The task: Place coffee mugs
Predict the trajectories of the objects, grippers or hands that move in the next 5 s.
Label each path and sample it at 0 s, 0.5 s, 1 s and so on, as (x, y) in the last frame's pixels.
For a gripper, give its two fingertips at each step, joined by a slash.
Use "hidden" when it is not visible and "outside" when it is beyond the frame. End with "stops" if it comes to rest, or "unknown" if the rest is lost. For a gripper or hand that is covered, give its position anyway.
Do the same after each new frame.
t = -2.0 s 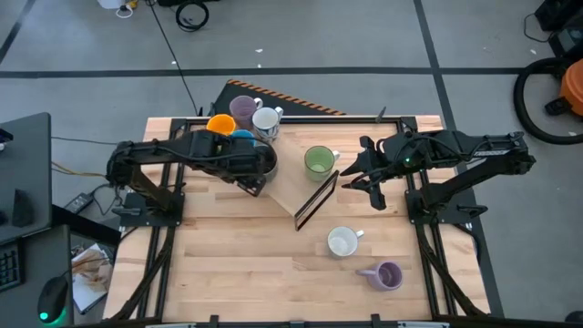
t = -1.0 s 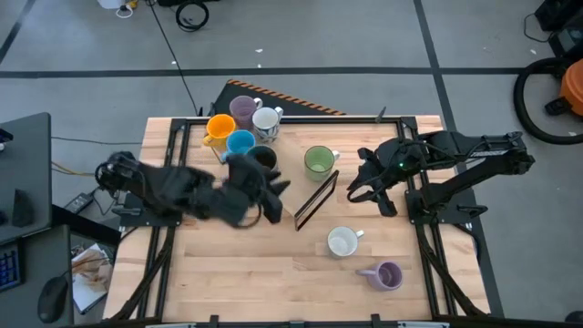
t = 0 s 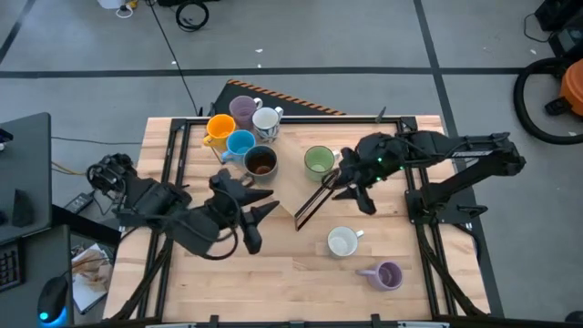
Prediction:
green mug: (320, 163) (320, 163) (320, 163) (320, 163) (320, 163) (320, 163) (319, 163) (317, 163) (310, 161) (301, 153) (293, 148)
robot's left gripper: (274, 191)/(279, 201) (290, 179)/(294, 188) (292, 166)/(296, 174) (304, 151)/(306, 159) (318, 134)/(318, 144) (318, 143)/(318, 150) (280, 130)/(281, 137) (265, 122)/(266, 128) stops
robot's right gripper: (332, 199)/(330, 191) (321, 167)/(319, 159) (329, 145)/(328, 138) (339, 146)/(337, 135) (341, 134)/(341, 122) (342, 142)/(341, 131) (335, 155)/(332, 145) (330, 163)/(327, 155) (322, 160)/(321, 156) (312, 150)/(311, 147) (303, 142)/(302, 139)

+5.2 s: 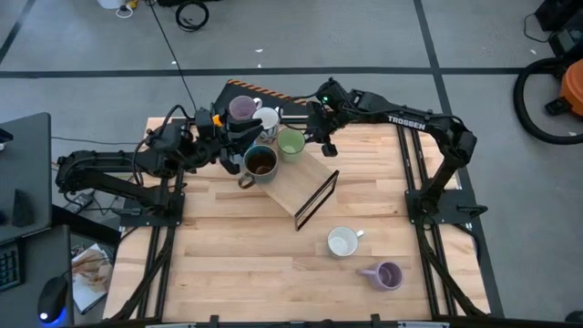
robot's right gripper: (302, 142)/(301, 139) (300, 141)/(299, 138) (299, 141)/(298, 136) (299, 140)/(297, 134) (299, 141)/(297, 134) (300, 141)/(298, 131) (304, 138)/(302, 125) (316, 137)/(316, 123) (343, 187)/(339, 173) (354, 229)/(347, 216) (360, 259)/(350, 247)

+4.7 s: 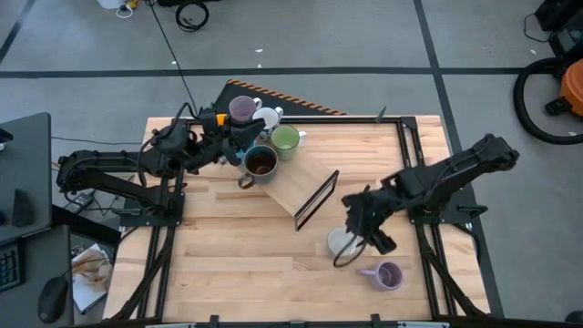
white and teal mug: (343, 242) (343, 242) (343, 240) (347, 229) hidden hidden hidden (332, 138) (329, 145) (324, 153) (320, 161)
robot's left gripper: (265, 119)/(265, 123) (265, 121)/(267, 124) (267, 127)/(268, 130) (269, 131)/(268, 135) (270, 133)/(270, 137) (270, 137)/(270, 141) stops
robot's right gripper: (357, 246)/(348, 233) (359, 262)/(349, 251) (353, 261)/(346, 255) (353, 249)/(351, 248) (368, 222)/(367, 221) (366, 188)/(365, 186) (358, 161)/(357, 159) (345, 151)/(344, 149) (336, 172)/(335, 170) (334, 176)/(333, 175) (332, 177)/(330, 174)

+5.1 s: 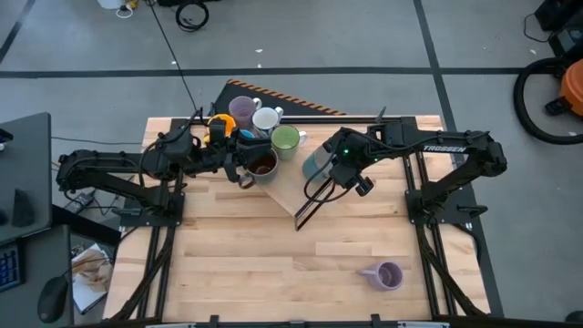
robot's left gripper: (271, 141)/(271, 145) (271, 141)/(271, 145) (271, 141)/(271, 145) (271, 141)/(271, 145) (271, 142)/(271, 146) (272, 143)/(271, 147) (272, 143)/(271, 147) (272, 143)/(271, 147) (273, 163)/(273, 170) (291, 186)/(290, 191) (287, 176)/(286, 181)
robot's right gripper: (332, 177)/(330, 174) (331, 178)/(327, 172) (329, 177)/(324, 170) (323, 176)/(318, 169) (322, 177)/(319, 173) (322, 177)/(319, 173) (321, 177)/(317, 170) (325, 171)/(322, 162) (338, 158)/(337, 148) (365, 186)/(363, 178) (379, 216)/(376, 208)

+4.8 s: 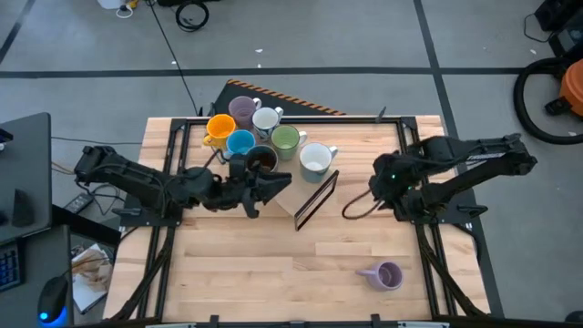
ribbed lavender mug: (383, 276) (383, 276) (383, 276) (383, 276) (383, 276) hidden (350, 274) (331, 268) (324, 265) stops
robot's left gripper: (292, 177)/(292, 181) (282, 187)/(282, 191) (281, 201)/(282, 205) (282, 202)/(282, 208) (269, 192)/(269, 199) (269, 216)/(269, 223) (267, 232)/(266, 239) (280, 259)/(280, 266) (298, 247)/(300, 259) (309, 245)/(313, 262) (315, 249)/(319, 263)
robot's right gripper: (378, 210)/(375, 202) (382, 227)/(379, 219) (390, 251)/(386, 242) (381, 268)/(377, 254) (383, 273)/(380, 260) (377, 272)/(377, 270) (347, 261)/(347, 259) (327, 252)/(326, 250) stops

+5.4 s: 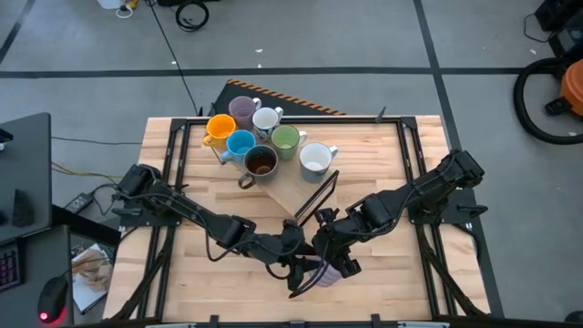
ribbed lavender mug: (327, 267) (327, 266) (326, 266) (329, 264) (330, 248) (312, 211) (297, 194) (295, 192) stops
robot's left gripper: (322, 252)/(324, 263) (323, 255)/(324, 259) (322, 255)/(323, 258) (322, 255)/(323, 258) (322, 250)/(323, 253) (303, 210)/(305, 214) (286, 196)/(289, 199) (287, 189)/(290, 191) (288, 191)/(291, 193) (286, 195)/(288, 197) (283, 197)/(286, 199)
robot's right gripper: (321, 253)/(320, 251) (322, 253)/(321, 251) (322, 255)/(320, 249) (330, 251)/(326, 239) (355, 220)/(353, 207) (375, 184)/(377, 172) (374, 186)/(377, 174) (371, 196)/(372, 184) stops

